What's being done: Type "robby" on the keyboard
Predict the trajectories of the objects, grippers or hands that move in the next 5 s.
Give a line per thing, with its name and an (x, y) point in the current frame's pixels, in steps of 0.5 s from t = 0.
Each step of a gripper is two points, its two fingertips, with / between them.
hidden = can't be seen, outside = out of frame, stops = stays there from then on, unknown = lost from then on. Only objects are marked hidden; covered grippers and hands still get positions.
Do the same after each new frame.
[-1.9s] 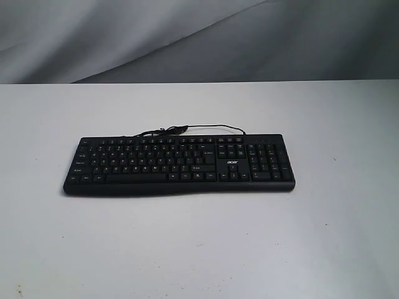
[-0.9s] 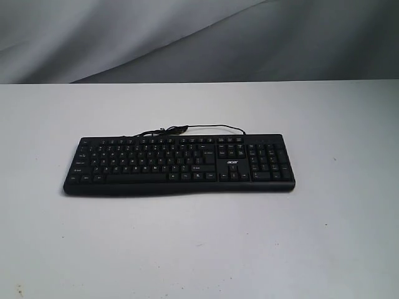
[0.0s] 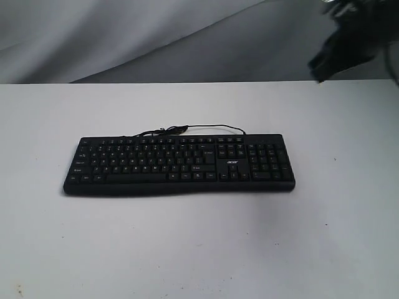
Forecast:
robot's right gripper: (299, 60)/(299, 60) (129, 141)/(129, 141) (106, 146)/(106, 146) (104, 146)/(104, 146) (105, 148)/(105, 148) (106, 151)/(106, 151) (105, 150)/(105, 150) (105, 150)/(105, 150) (130, 125)/(130, 125) (154, 140)/(154, 140) (152, 145)/(152, 145)

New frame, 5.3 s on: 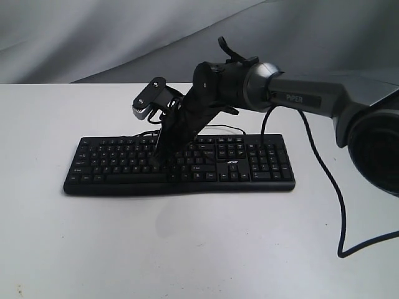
robot's right gripper: (152, 145)/(152, 145) (154, 148)/(154, 148) (153, 143)/(153, 143) (114, 148)/(114, 148) (118, 160)/(118, 160) (119, 163)/(119, 163) (115, 151)/(115, 151) (118, 158)/(118, 158) (117, 147)/(117, 147) (124, 141)/(124, 141) (123, 141)/(123, 141)

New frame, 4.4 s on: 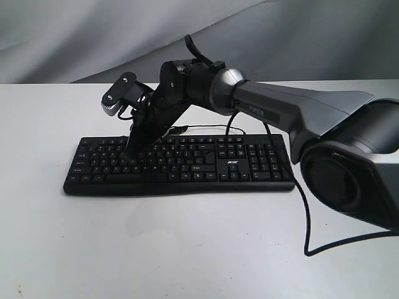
robot's right gripper: (124, 139)/(124, 139) (123, 141)/(123, 141) (125, 149)/(125, 149) (126, 95)/(126, 95) outside outside outside outside outside outside outside

